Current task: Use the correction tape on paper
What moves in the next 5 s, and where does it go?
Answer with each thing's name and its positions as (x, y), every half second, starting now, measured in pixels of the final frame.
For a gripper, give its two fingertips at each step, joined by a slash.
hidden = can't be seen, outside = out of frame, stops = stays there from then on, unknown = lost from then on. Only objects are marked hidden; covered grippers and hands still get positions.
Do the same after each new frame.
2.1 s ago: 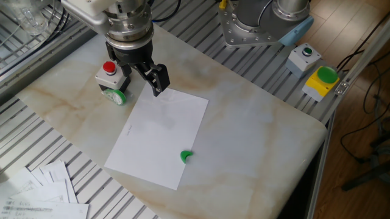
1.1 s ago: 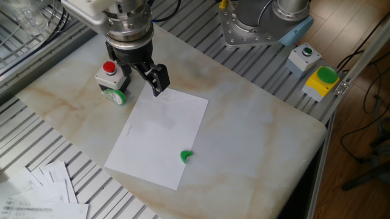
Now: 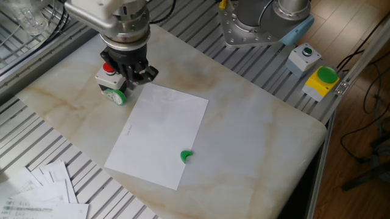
gripper: (135, 86)/(129, 82) (121, 73)/(113, 71) (118, 73)/(110, 73) (113, 71)/(107, 73) (111, 73)/(104, 76) (114, 69)/(107, 72) (121, 66)/(115, 69) (122, 62)/(116, 66) (124, 67)/(112, 76) (124, 72)/(113, 81) (121, 79)/(112, 88)

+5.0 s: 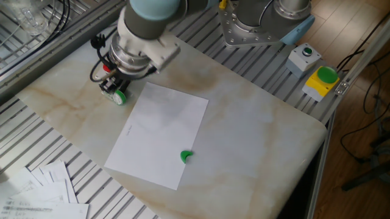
green correction tape dispenser: (115, 96) (115, 96) (115, 96) (115, 96) (115, 96) (115, 96) (115, 96) (115, 97) (109, 93) (104, 89) (108, 97)
gripper: (121, 81)/(112, 89) (121, 87)/(112, 96) (122, 89)/(112, 97) (123, 89)/(114, 97) (123, 89)/(114, 97) (124, 91)/(115, 99) (122, 93)/(115, 99) (120, 96)/(115, 99) (120, 96)/(115, 99) (103, 86)/(97, 88) (115, 101)/(108, 100)

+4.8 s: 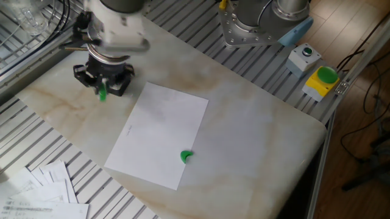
green correction tape dispenser: (102, 89) (116, 108) (115, 118) (115, 127) (118, 127) (121, 128) stops
gripper: (104, 88)/(97, 89) (120, 109)/(113, 107) (119, 123)/(112, 122) (120, 129)/(113, 127) (123, 128)/(116, 126) (126, 130)/(120, 128) (128, 129)/(122, 127) (129, 129)/(122, 127) (128, 131)/(122, 129) (128, 126)/(122, 124) (128, 127)/(121, 125)

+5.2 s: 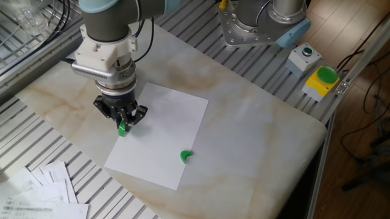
green correction tape dispenser: (122, 126) (122, 127) (121, 128) (120, 129) (120, 130) (118, 133) (117, 135) (115, 132) (116, 119) (119, 110) (119, 107)
gripper: (128, 128)/(122, 127) (128, 130)/(122, 128) (127, 131)/(121, 129) (126, 131)/(119, 129) (125, 132)/(119, 130) (125, 134)/(118, 132) (123, 139)/(116, 137) (120, 137)/(113, 135) (122, 123)/(116, 121) (125, 113)/(119, 110) (125, 110)/(119, 107)

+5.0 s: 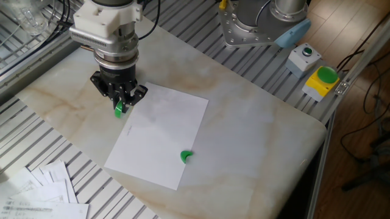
green correction tape dispenser: (119, 107) (117, 107) (116, 107) (118, 117) (119, 126) (120, 127) (122, 126) stops
gripper: (125, 110)/(119, 107) (125, 107)/(118, 105) (123, 111)/(116, 108) (123, 123)/(117, 121) (125, 130)/(118, 128) (125, 130)/(119, 128) (128, 128)/(121, 126) stops

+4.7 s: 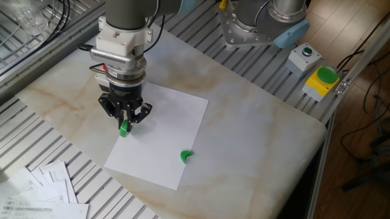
green correction tape dispenser: (124, 126) (124, 128) (123, 129) (123, 131) (122, 133) (122, 131) (121, 128) stops
gripper: (129, 129)/(123, 127) (129, 130)/(122, 129) (129, 132)/(122, 131) (128, 135)/(121, 133) (127, 137)/(121, 135) (127, 135)/(120, 134) (125, 128)/(119, 126) (125, 131)/(119, 129) (125, 131)/(119, 129) (128, 128)/(122, 126) (127, 129)/(121, 127)

